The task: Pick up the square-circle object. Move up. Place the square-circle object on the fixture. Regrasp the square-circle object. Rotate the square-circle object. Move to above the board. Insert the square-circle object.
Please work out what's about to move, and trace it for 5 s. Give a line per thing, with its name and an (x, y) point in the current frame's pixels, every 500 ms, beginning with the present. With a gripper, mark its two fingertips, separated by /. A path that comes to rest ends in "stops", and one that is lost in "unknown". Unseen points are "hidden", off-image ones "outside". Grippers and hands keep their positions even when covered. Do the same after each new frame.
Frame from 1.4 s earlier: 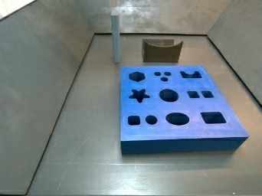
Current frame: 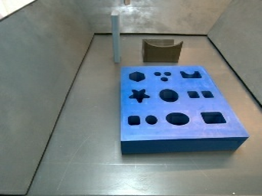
light blue square-circle peg: (116, 37) (116, 37) (116, 37) (115, 37) (115, 34) (118, 19) (120, 8) (121, 2) (118, 2) (117, 4) (120, 8)
gripper: (127, 5)/(104, 1) (129, 4)/(101, 2) (129, 4)/(100, 4) (129, 21)/(102, 21) (123, 25)/(111, 25) (125, 3)/(112, 3) outside outside outside outside outside

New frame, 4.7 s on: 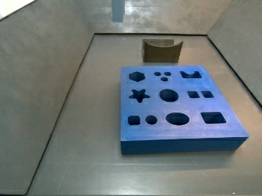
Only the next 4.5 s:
light blue square-circle peg: (118, 6) (119, 11) (117, 16) (125, 33) (132, 48) (136, 57) (140, 67) (143, 76) (144, 84) (145, 92)
gripper: outside outside outside (138, 6)/(116, 2) (147, 43)/(129, 37) (149, 58)/(137, 49) (149, 63)/(143, 52) (146, 76)/(143, 63) (146, 82)/(143, 68) (148, 91)/(146, 76)

